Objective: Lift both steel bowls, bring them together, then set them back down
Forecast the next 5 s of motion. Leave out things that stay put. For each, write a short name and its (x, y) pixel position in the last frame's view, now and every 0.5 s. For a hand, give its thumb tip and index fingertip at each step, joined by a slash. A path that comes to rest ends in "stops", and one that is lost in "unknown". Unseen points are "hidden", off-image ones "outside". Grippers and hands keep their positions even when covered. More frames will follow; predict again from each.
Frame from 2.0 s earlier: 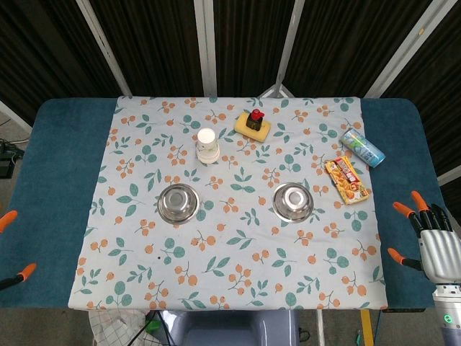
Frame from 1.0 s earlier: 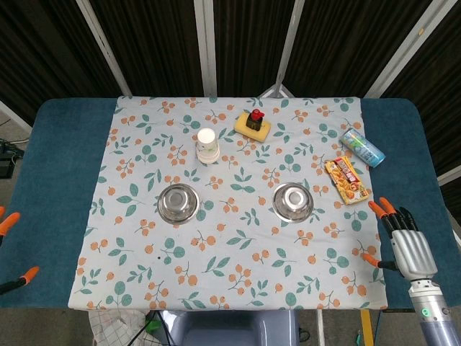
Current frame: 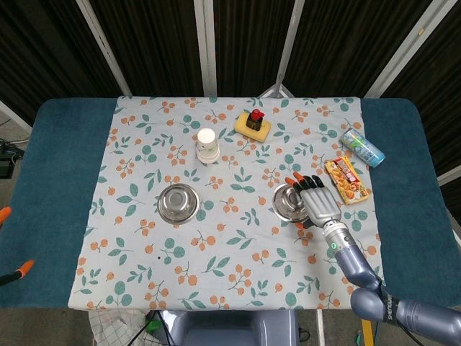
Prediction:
steel bowl: (292, 203) (292, 203) (293, 203) (293, 203) (293, 204) (288, 203) (303, 190) (313, 184) (313, 184) (318, 181) (324, 180)
left robot hand: (32, 262)/(10, 209) (33, 261)/(8, 207) (33, 259)/(7, 206) (33, 259)/(8, 206) (34, 259)/(9, 205) (47, 254)/(32, 200) (75, 229)/(74, 178) (115, 213)/(123, 165) (150, 213)/(162, 169) (170, 219)/(184, 179) (177, 223)/(190, 186)
right robot hand: (297, 224)/(286, 180) (292, 223)/(282, 181) (289, 223)/(278, 182) (289, 222)/(281, 180) (290, 222)/(281, 185) (285, 221)/(276, 184) (300, 209)/(292, 169) (311, 205)/(302, 164) (312, 204)/(302, 165) (317, 201)/(308, 162) (322, 199)/(314, 160)

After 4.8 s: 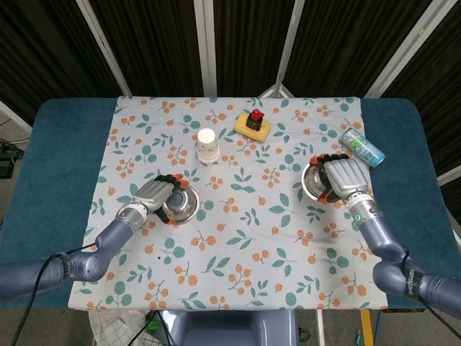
steel bowl: (179, 203) (178, 206) (175, 206) (174, 197) (171, 177) (168, 156) (179, 156) (197, 165) (203, 167) (213, 172) (215, 174)
steel bowl: (321, 180) (328, 179) (334, 178) (333, 175) (319, 166) (299, 156) (287, 156) (275, 158) (254, 165) (244, 171) (242, 173)
left robot hand: (176, 223)/(188, 184) (178, 224)/(192, 190) (176, 222)/(190, 191) (178, 213)/(188, 181) (176, 193)/(180, 157) (173, 173)/(172, 132) (184, 175)/(182, 131) (201, 185)/(201, 141) (207, 187)/(207, 141) (216, 194)/(217, 148) (219, 197)/(220, 152)
right robot hand: (319, 200)/(311, 161) (325, 198)/(318, 159) (330, 196)/(324, 157) (329, 195)/(324, 154) (313, 186)/(311, 144) (292, 175)/(293, 131) (279, 173)/(281, 132) (266, 174)/(270, 133) (245, 184)/(247, 140) (235, 190)/(237, 147) (234, 191)/(235, 148)

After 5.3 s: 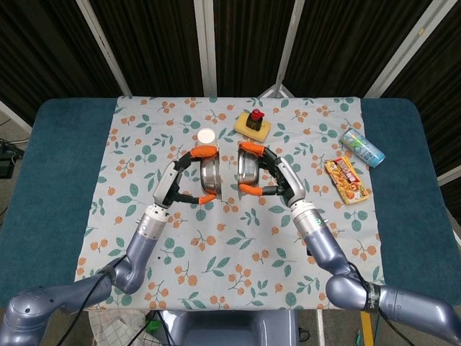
steel bowl: (211, 172) (221, 178) (210, 173) (190, 169) (163, 182) (165, 193) (165, 201) stops
steel bowl: (248, 170) (241, 178) (251, 173) (269, 177) (286, 186) (285, 196) (288, 198) stops
left robot hand: (215, 196)/(216, 150) (225, 201)/(227, 155) (215, 195)/(215, 150) (194, 190)/(195, 146) (171, 197)/(170, 161) (173, 205)/(172, 174) (171, 211)/(172, 177) (169, 210)/(172, 169) (152, 201)/(152, 153) (86, 209)/(78, 154) (60, 241)/(46, 186)
right robot hand: (239, 187)/(241, 145) (233, 196)/(233, 154) (242, 191)/(243, 148) (262, 196)/(260, 152) (284, 206)/(272, 167) (288, 215)/(269, 181) (292, 217)/(272, 184) (295, 217)/(275, 181) (313, 206)/(297, 162) (362, 184)/(364, 134) (372, 217)/(374, 164)

